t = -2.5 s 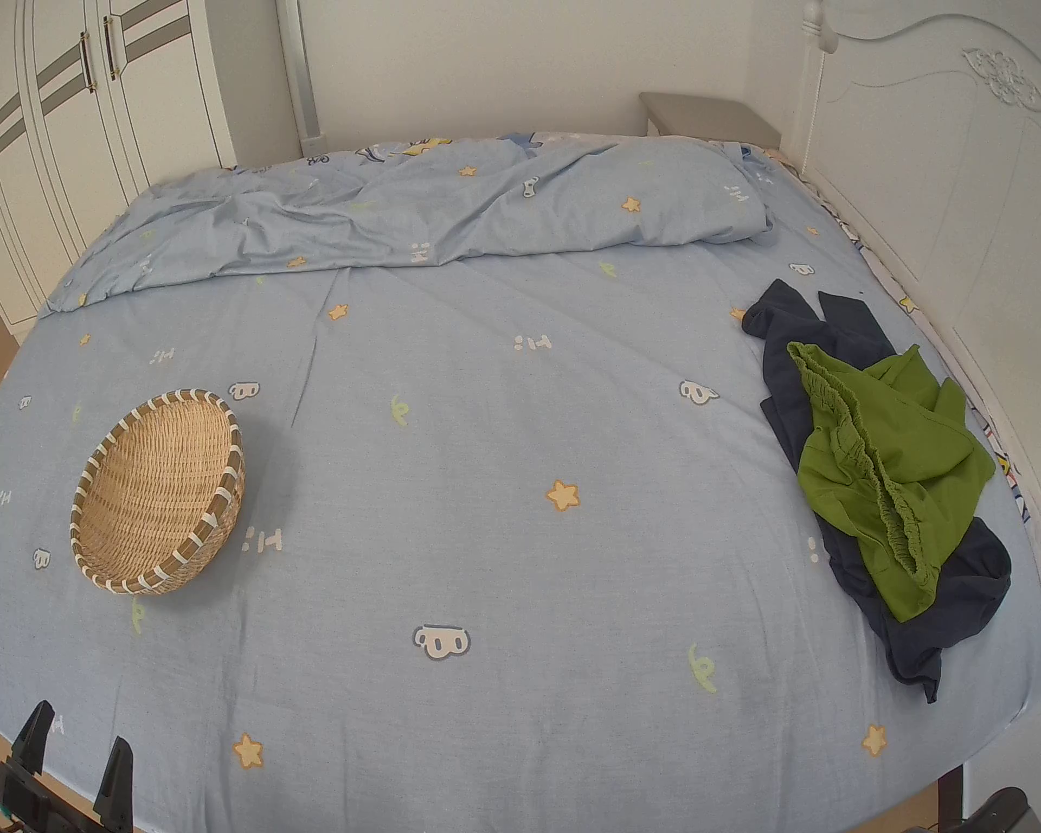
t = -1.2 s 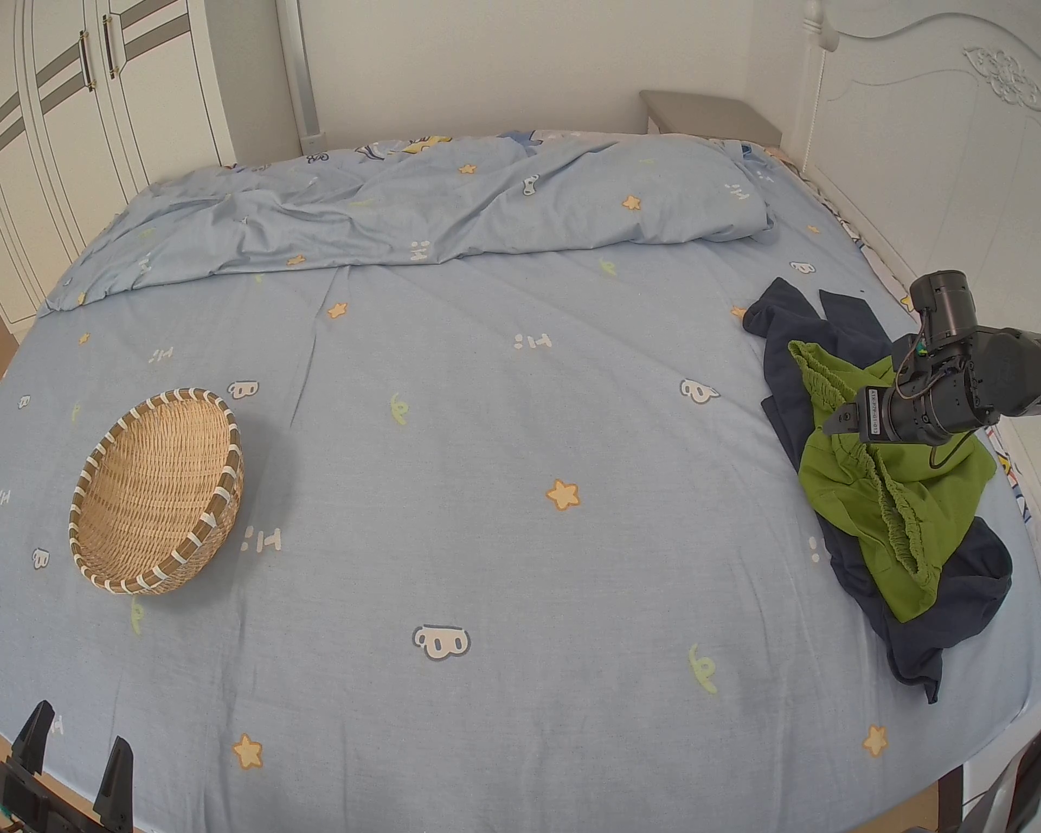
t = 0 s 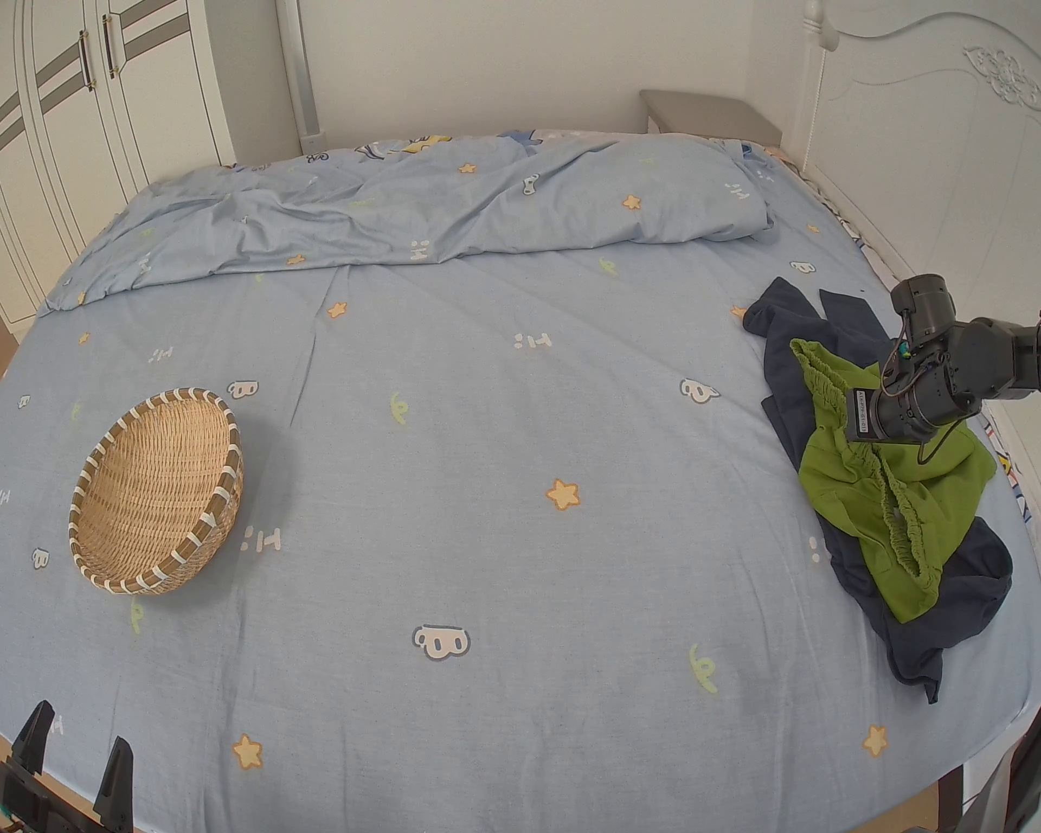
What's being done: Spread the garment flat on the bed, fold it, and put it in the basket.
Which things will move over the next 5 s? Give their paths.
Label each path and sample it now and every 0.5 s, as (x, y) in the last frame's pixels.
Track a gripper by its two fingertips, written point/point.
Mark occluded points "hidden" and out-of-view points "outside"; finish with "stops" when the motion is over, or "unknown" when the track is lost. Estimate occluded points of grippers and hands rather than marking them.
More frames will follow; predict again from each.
green shorts: (890, 467) (860, 477) (761, 496) (688, 558) (659, 582) stops
robot's left gripper: (45, 698)/(117, 736) (45, 698)/(117, 736) (45, 698)/(117, 736) (45, 698)/(117, 736) (45, 698)/(117, 736) (46, 698)/(119, 738) (24, 679)/(91, 718) (64, 581)/(76, 615) (321, 652)/(368, 685) (449, 718)/(501, 746) (483, 709)/(540, 726)
robot's right gripper: (843, 437)/(850, 437) (812, 388)/(820, 389) (621, 361)/(633, 363) (467, 556)/(483, 555) (451, 596)/(561, 583) (605, 376)/(700, 419) (738, 391)/(794, 442) (780, 407)/(825, 454) (786, 442)/(831, 475) (787, 462)/(832, 487) (787, 463)/(833, 488)

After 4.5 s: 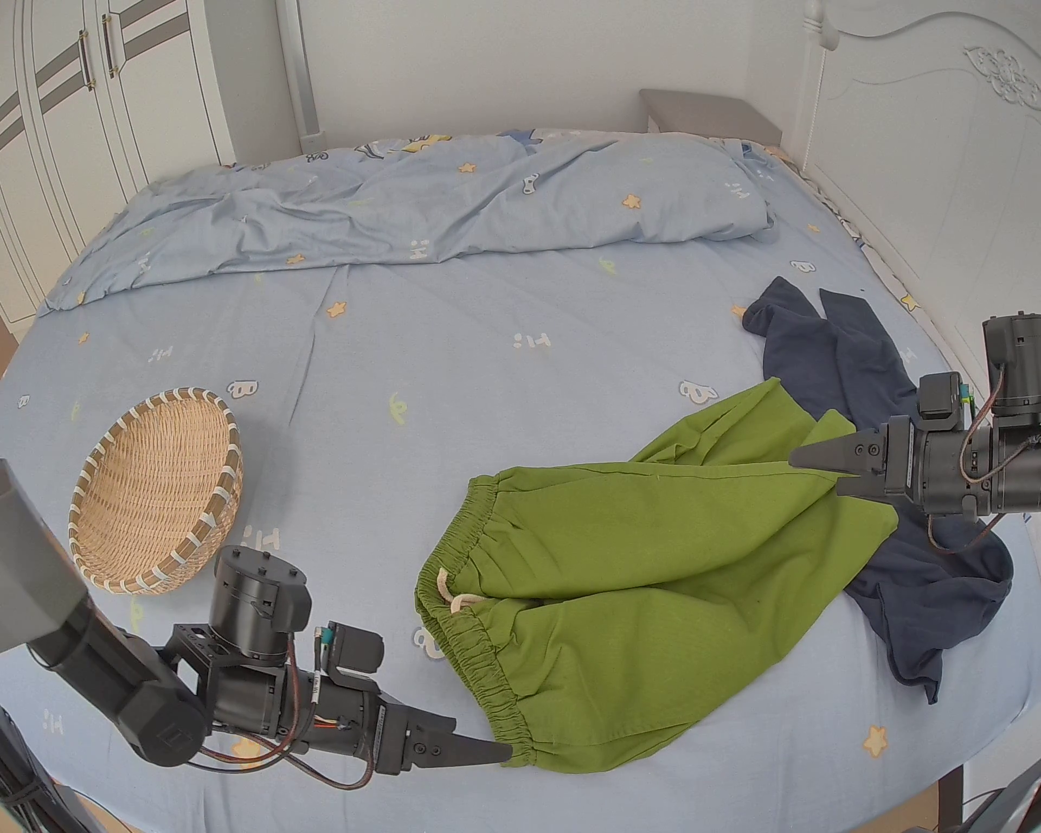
green shorts: (659, 582) (659, 582) (658, 583) (652, 585) (619, 591) (558, 602) (509, 610) stops
robot's left gripper: (449, 718)/(501, 746) (483, 709)/(540, 726) (492, 686)/(551, 702) (518, 708)/(525, 709) (438, 728)/(445, 727) (297, 690)/(302, 688) (270, 674)/(274, 672) stops
robot's right gripper: (787, 462)/(832, 487) (787, 463)/(833, 488) (786, 464)/(831, 488) (786, 464)/(832, 489) (785, 466)/(830, 491) (769, 532)/(813, 549) (774, 650)/(810, 649) (758, 675)/(792, 677) (745, 672)/(773, 678) (739, 668)/(767, 675) (750, 654)/(771, 662)

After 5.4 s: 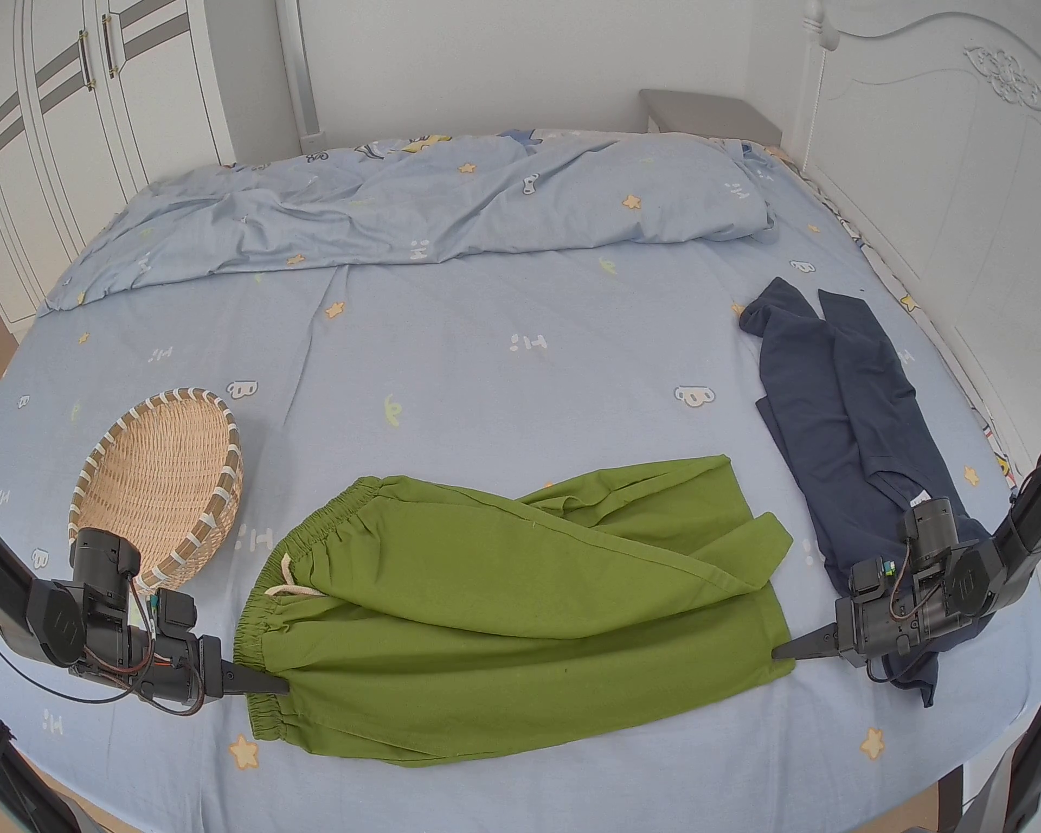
green shorts: (511, 612) (512, 643) (512, 671) (511, 685) stops
robot's left gripper: (276, 680)/(280, 679) (270, 704)/(275, 702) (254, 729)/(258, 728) (257, 751)/(262, 750) (241, 751)/(277, 743) (188, 651)/(222, 634) (236, 502)/(274, 477) (313, 524)/(356, 497) (332, 543)/(374, 518) (356, 547)/(368, 540) (344, 528)/(348, 525)
robot's right gripper: (772, 653)/(773, 654) (786, 666)/(787, 667) (800, 727)/(802, 727) (794, 751)/(796, 751) (779, 750)/(809, 750) (810, 667)/(837, 664) (828, 528)/(851, 525) (815, 528)/(838, 522) (812, 532)/(835, 526) (812, 529)/(835, 523) (812, 516)/(839, 510)

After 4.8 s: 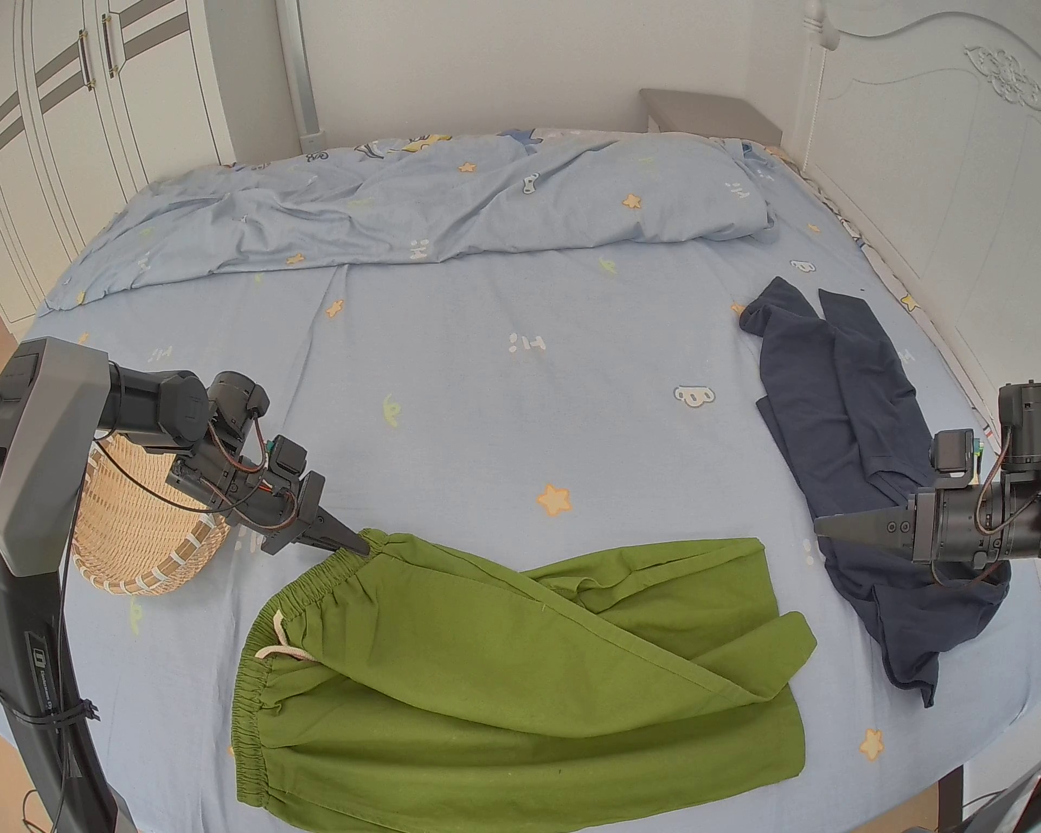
green shorts: (512, 688) (506, 678) (501, 670) (501, 670) (501, 670) (501, 670) (501, 669) (507, 658) (513, 629) (517, 593) (517, 577)
robot's left gripper: (358, 545)/(362, 543) (310, 497)/(313, 495) (299, 490)/(302, 487) (297, 488)/(300, 485) (297, 491)/(301, 489) (298, 492)/(302, 489) (298, 492)/(302, 490) (293, 484)/(296, 481) (276, 448)/(280, 445) (267, 407)/(270, 405) (267, 402)/(270, 400)
robot's right gripper: (812, 528)/(835, 523) (807, 479)/(835, 476) (786, 508)/(817, 509) (770, 566)/(802, 558) (748, 583)/(780, 573) (746, 585)/(769, 578) (759, 577)/(762, 576) (786, 538)/(788, 538) (802, 406)/(804, 406) (750, 310)/(752, 311) (733, 328)/(737, 328)

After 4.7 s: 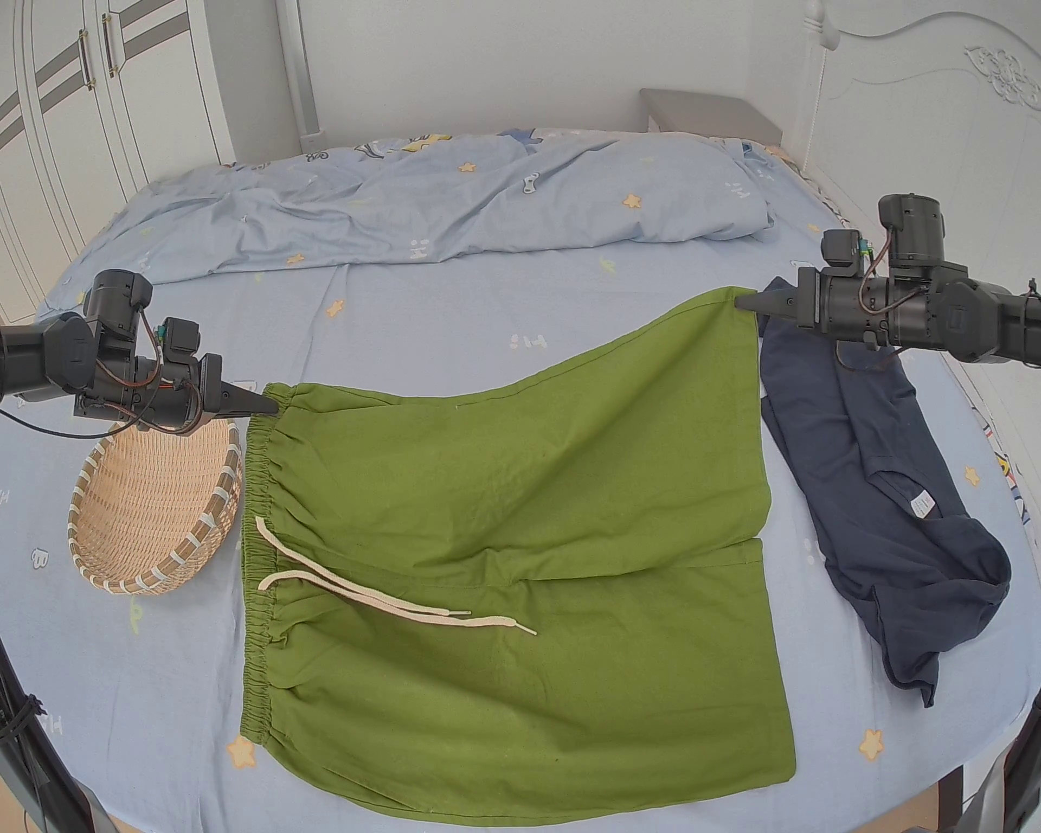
robot's left gripper: (266, 403)/(270, 402) (268, 402)/(271, 400) (278, 410)/(281, 408) (265, 413)/(302, 395) (274, 410)/(314, 387) (265, 495)/(306, 461) (258, 675)/(290, 647) (240, 722)/(271, 728) (243, 717)/(272, 715) (264, 702)/(275, 701) (259, 728)/(262, 727)
robot's right gripper: (733, 306)/(736, 307) (730, 340)/(734, 341) (719, 355)/(722, 356) (689, 364)/(735, 370) (705, 352)/(755, 366) (739, 457)/(787, 471) (760, 620)/(803, 620) (759, 664)/(800, 655) (756, 666)/(797, 657) (756, 664)/(797, 655) (752, 725)/(794, 707)

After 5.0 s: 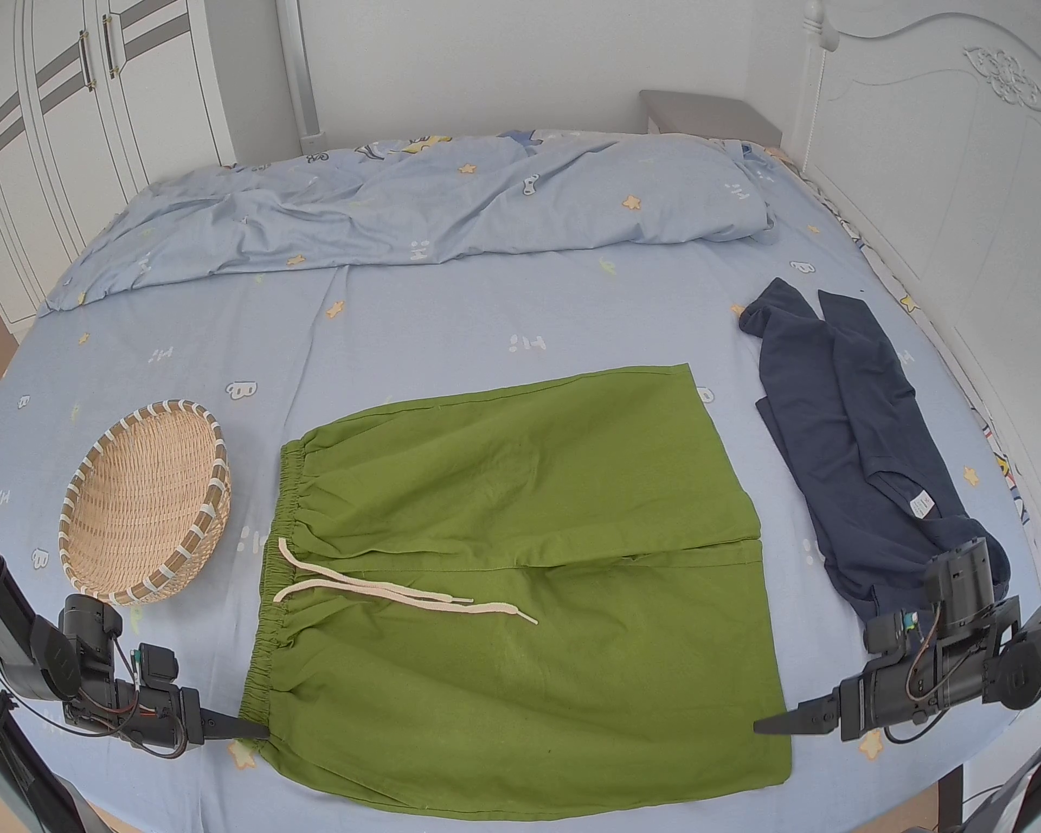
green shorts: (514, 595) (514, 595) (514, 595) (514, 595) (519, 609) (520, 607) (515, 584) (509, 561) (514, 536) (519, 510) (518, 493)
robot's left gripper: (259, 728)/(262, 727) (256, 727)/(259, 726) (256, 729)/(259, 728) (255, 728)/(258, 727) (257, 737)/(260, 735) (250, 765)/(253, 763) (239, 767)/(242, 764) (198, 649)/(200, 643) (201, 552)/(204, 544) (218, 506)/(221, 499) (233, 497)/(236, 490)
robot's right gripper: (752, 725)/(794, 707) (736, 802)/(774, 774) (727, 802)/(763, 776) (750, 780)/(754, 777) (761, 786)/(764, 784) (778, 821)/(780, 819) (784, 784)/(787, 783) (787, 601)/(789, 600) (776, 431)/(779, 433) (751, 369)/(754, 372) (731, 345)/(734, 348)

